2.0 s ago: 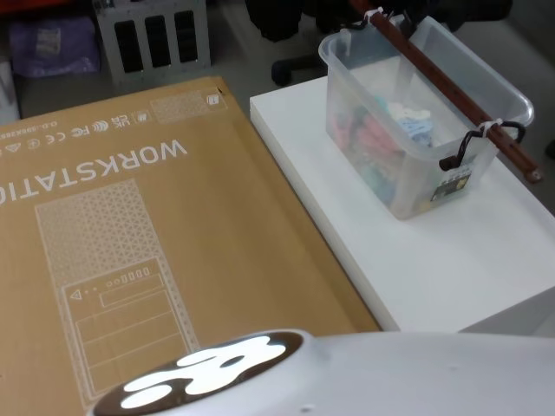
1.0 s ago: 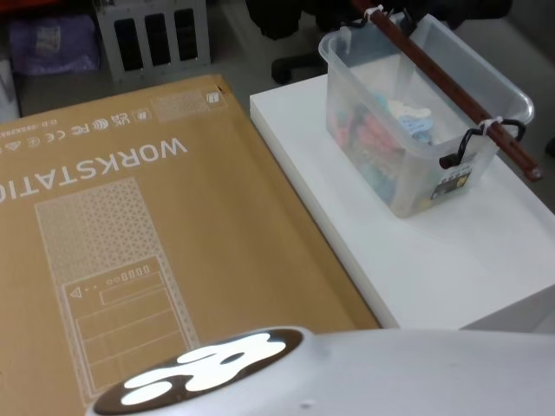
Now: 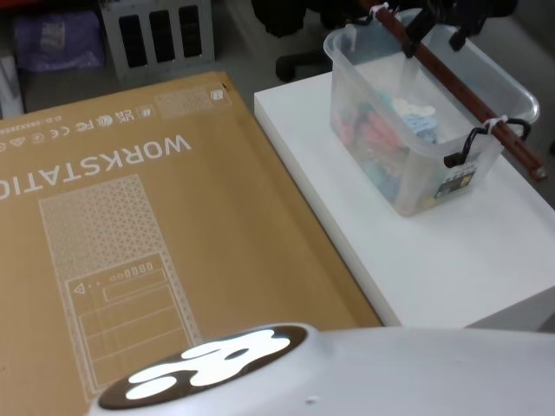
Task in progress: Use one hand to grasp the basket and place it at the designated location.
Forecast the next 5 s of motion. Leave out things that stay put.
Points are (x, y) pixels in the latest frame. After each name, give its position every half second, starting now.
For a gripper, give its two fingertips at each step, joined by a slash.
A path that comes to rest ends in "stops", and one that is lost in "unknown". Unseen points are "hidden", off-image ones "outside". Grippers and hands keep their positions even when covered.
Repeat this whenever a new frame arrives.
clear plastic basket with wooden handle: (420, 114) (420, 114) (420, 114) (420, 114) (420, 114) (420, 114) (419, 109) (409, 100) (397, 90) (385, 80) (366, 83)
robot's right gripper: (436, 77)/(409, 33) (429, 98)/(400, 59) (422, 117)/(391, 81) (418, 124)/(388, 89) (415, 120)/(392, 93) (411, 108)/(402, 97) (413, 91)/(412, 90) (412, 74)/(411, 72) (405, 50)/(404, 49) (390, 44)/(388, 42) (377, 41)/(375, 40)

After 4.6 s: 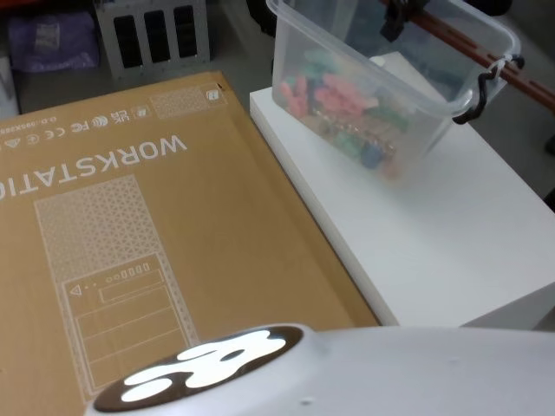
clear plastic basket with wooden handle: (382, 78) (362, 84) (339, 92) (308, 107) (278, 123) (255, 162) (236, 208) (222, 230) (213, 247) (215, 260) (218, 263)
robot's right gripper: (387, 44)/(385, 43) (373, 42)/(371, 41) (344, 59)/(342, 58) (313, 76)/(311, 75) (285, 99)/(282, 98) (258, 144)/(255, 144) (241, 182)/(239, 182) (226, 209)/(224, 209) (214, 226)/(211, 226) (216, 246)/(213, 247) (221, 254)/(219, 255)

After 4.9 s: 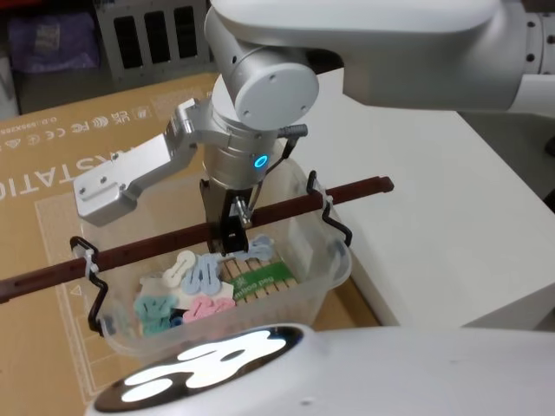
robot's right gripper: (220, 253)/(218, 253) (224, 259)/(222, 259) (236, 253)/(210, 257) (248, 231)/(190, 236) (250, 213)/(182, 214) (255, 184)/(185, 176) (259, 173)/(188, 161) (258, 190)/(188, 184) (251, 207)/(181, 206) (248, 223)/(180, 227) (253, 237)/(187, 244)

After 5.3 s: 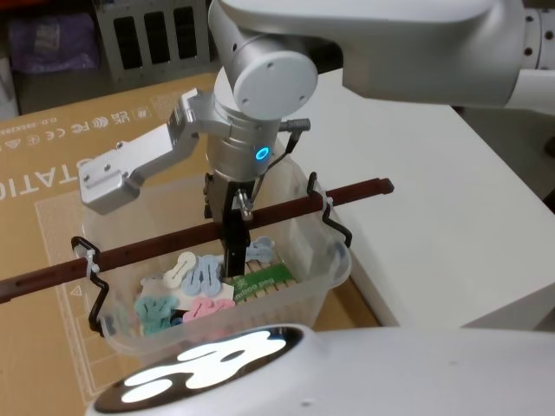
clear plastic basket with wooden handle: (218, 263) (218, 263) (218, 263) (215, 260) (212, 243) (219, 217) (226, 185) (241, 140) (270, 105) (311, 85) (353, 81)
robot's right gripper: (255, 245)/(190, 254) (254, 250)/(193, 259) (240, 251)/(207, 255) (225, 245)/(219, 245) (221, 228)/(218, 229) (221, 210)/(219, 210) (236, 167)/(234, 167) (252, 125)/(250, 125) (282, 85)/(279, 84) (327, 46)/(325, 45) (369, 33)/(368, 31)

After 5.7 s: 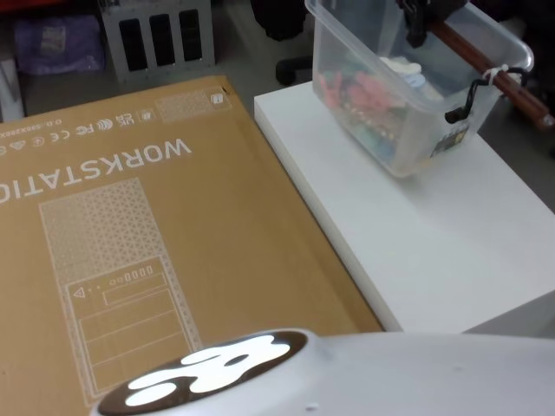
clear plastic basket with wooden handle: (411, 75) (429, 90) (427, 107) (421, 115) stops
robot's right gripper: (407, 46)/(406, 45) (421, 68)/(420, 66) (418, 90)/(417, 89) (415, 98)/(414, 97) (415, 103)/(413, 101) (419, 106)/(405, 89) (429, 95)/(401, 58) (437, 65)/(409, 20) (442, 47)/outside stops

